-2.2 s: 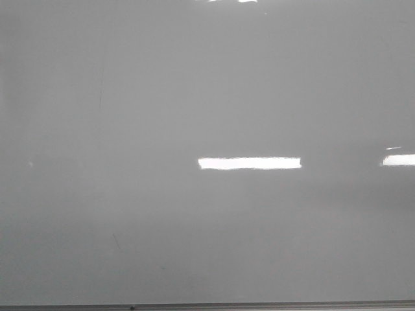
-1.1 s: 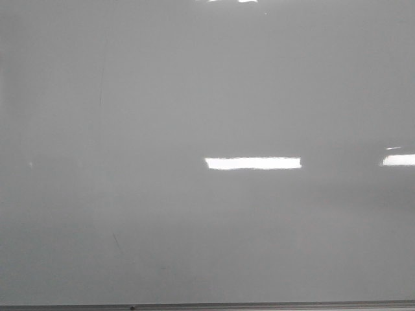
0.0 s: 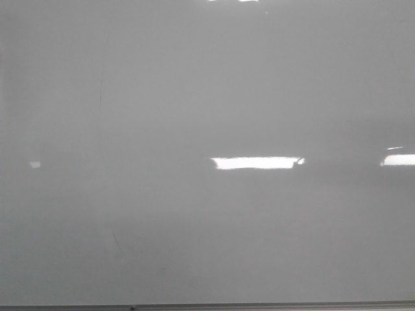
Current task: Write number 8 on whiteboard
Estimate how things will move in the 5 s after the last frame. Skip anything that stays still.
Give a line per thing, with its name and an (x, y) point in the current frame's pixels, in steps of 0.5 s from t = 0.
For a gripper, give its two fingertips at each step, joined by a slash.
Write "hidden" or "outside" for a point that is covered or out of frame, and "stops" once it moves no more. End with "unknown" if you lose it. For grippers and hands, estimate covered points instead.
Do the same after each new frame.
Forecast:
robot's left gripper: outside outside outside outside outside outside outside outside/(9, 82) outside outside (10, 73)/(13, 76)

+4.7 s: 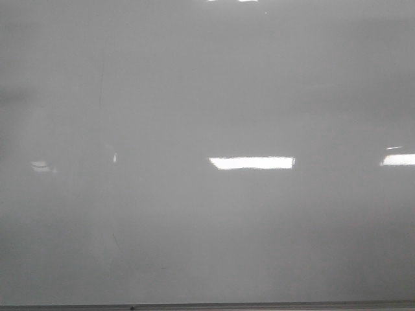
black whiteboard marker with taped red magnet: hidden (106, 78) (142, 97) (178, 115) (243, 95) (315, 66) (356, 52) (351, 52) (327, 38) (309, 33) (286, 57)
robot's left gripper: outside (74, 122)/(73, 127) (138, 159)/(135, 168) (140, 159)/(137, 168) (147, 137)/(139, 167) outside outside stops
robot's right gripper: outside outside (296, 106)/(288, 86) (226, 107)/(231, 95) (225, 102)/(228, 95) (363, 29)/(371, 31) (391, 32)/(401, 35) (393, 35)/(403, 38) (358, 7)/(371, 10) (332, 25)/(344, 26) (282, 45)/(293, 46)

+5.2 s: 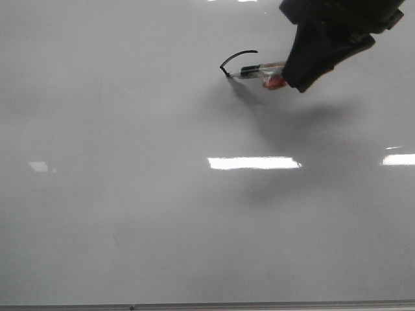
black whiteboard marker with taped red magnet: (275, 71) (286, 68) (297, 65) (324, 39) (348, 18) (349, 26) (350, 30) (350, 30) (350, 30) hidden hidden
robot's left gripper: outside outside outside outside outside outside (286, 10)/(312, 15) (300, 42)/(312, 47) (304, 45)/(309, 48) outside outside
robot's right gripper: (290, 77)/(301, 77) (282, 135)/(293, 133) (303, 94)/(314, 94) (318, 47)/(325, 44) (399, 59)/(393, 55) outside/(403, 61) outside/(406, 63) outside/(406, 64) outside/(406, 63) outside outside

